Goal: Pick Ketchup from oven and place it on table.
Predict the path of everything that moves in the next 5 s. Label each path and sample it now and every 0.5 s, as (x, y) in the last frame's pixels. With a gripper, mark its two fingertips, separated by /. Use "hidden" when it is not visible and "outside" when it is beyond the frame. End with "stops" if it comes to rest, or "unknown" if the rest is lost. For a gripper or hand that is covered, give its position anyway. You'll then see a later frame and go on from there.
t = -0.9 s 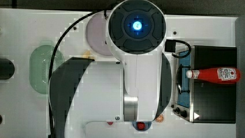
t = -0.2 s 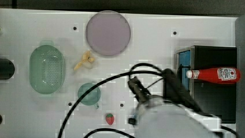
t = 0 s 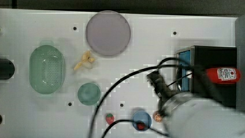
gripper: (170, 110)/(154, 82) (201, 92)/(195, 68) (226, 96)/(225, 74) (233, 95)/(235, 74) (227, 91)/(230, 72) (226, 88)/(228, 73) (227, 85)/(229, 70) (238, 79)/(238, 62) (205, 67)/(198, 47) (133, 62)/(122, 48) (122, 75)/(112, 64)

